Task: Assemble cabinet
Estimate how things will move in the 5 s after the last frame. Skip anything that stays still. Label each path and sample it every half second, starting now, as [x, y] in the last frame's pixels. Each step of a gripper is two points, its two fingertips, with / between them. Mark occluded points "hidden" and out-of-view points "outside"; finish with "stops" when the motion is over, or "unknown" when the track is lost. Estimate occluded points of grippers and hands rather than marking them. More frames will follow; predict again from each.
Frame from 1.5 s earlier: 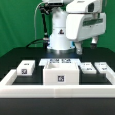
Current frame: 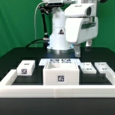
white cabinet body: [61, 74] [61, 74] [61, 74] [61, 74] [61, 74] [61, 74] [61, 74] [60, 74] [62, 74] [73, 76] [79, 76]
gripper: [79, 56]/[87, 52] [76, 58]/[80, 54] [74, 61]/[72, 56] [72, 62]/[71, 56] [68, 64]/[68, 59] [68, 70]/[67, 64] [67, 70]/[67, 65] [67, 68]/[67, 67] [67, 68]/[67, 67] [76, 69]/[76, 69] [85, 70]/[85, 70]

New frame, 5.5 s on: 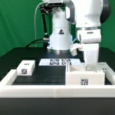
white cabinet body: [85, 77] [90, 78] [96, 79] stops
gripper: [88, 71]/[88, 70] [99, 72]/[98, 72] [99, 73]/[98, 72] [100, 76]/[96, 69] [100, 76]/[96, 69] [101, 61]/[97, 56] [100, 63]/[96, 58] [105, 63]/[102, 57] [105, 66]/[102, 60] [104, 66]/[103, 62] [104, 65]/[104, 64]

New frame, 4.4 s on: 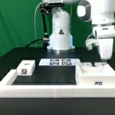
white cabinet door: [103, 68] [104, 68] [104, 68] [104, 68] [105, 67] [105, 67] [105, 67] [105, 68] [105, 68] [105, 65] [103, 62]
gripper: [104, 65]/[103, 61] [104, 65]/[104, 64] [104, 65]/[104, 65] [105, 66]/[103, 63] [106, 66]/[104, 60] [107, 66]/[105, 61] [106, 69]/[105, 63] [105, 67]/[105, 66] [105, 67]/[105, 66] [105, 65]/[105, 64] [101, 58]/[101, 57]

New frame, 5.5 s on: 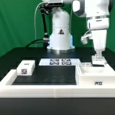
white cabinet door: [99, 60] [98, 61] [98, 63] [98, 62] [97, 61] [97, 61] [97, 62] [98, 63] [99, 63] [100, 66] [101, 67]
gripper: [99, 58]/[99, 58] [98, 59]/[98, 58] [98, 61]/[98, 60] [98, 61]/[98, 61] [97, 58]/[96, 58] [96, 59]/[96, 59] [97, 60]/[97, 60] [98, 61]/[98, 61] [98, 61]/[98, 61] [100, 64]/[100, 63] [100, 64]/[100, 64]

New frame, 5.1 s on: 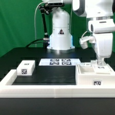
white cabinet door: [101, 67] [102, 69] [103, 70] stops
gripper: [100, 65]/[100, 64] [102, 68]/[102, 67] [103, 70]/[102, 69] [103, 71]/[101, 68] [105, 73]/[100, 66] [103, 66]/[99, 59] [99, 55]/[97, 51] [98, 56]/[96, 51] [91, 58]/[89, 53] [90, 59]/[88, 54] [88, 63]/[87, 57]

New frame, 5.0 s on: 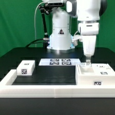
white cabinet door: [88, 68] [88, 68] [88, 68] [88, 67] [86, 64] [84, 61] [82, 58] [82, 60] [83, 62] [83, 62] [84, 62]
gripper: [88, 63]/[87, 57] [89, 68]/[87, 61] [88, 67]/[88, 63] [88, 66]/[88, 65] [88, 64]/[88, 63] [84, 54]/[84, 54] [83, 56]/[83, 55] [83, 58]/[83, 58] [84, 59]/[84, 59] [84, 60]/[84, 59] [84, 60]/[84, 60]

